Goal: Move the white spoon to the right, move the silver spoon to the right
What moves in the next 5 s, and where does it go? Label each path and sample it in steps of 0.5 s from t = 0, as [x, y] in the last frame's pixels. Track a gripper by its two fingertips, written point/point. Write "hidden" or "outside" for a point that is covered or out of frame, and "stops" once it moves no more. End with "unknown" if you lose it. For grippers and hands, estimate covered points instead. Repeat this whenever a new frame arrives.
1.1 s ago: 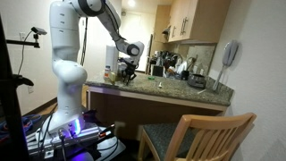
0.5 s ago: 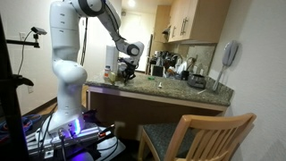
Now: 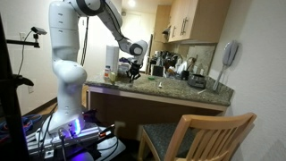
silver spoon: [131, 82] [134, 81] [143, 80] [151, 81] [155, 83] [158, 84] [160, 83] [163, 81] [163, 82] [163, 85] [164, 86]
gripper: [130, 83]/[131, 83] [131, 83]/[132, 83] [144, 78]/[145, 78] [151, 81]/[152, 81] [154, 83]/[155, 83] [159, 85]/[160, 85] [158, 84]/[159, 84] [163, 79]/[164, 79] [162, 84]/[163, 83] [163, 86]/[164, 85] [162, 86]/[167, 84]

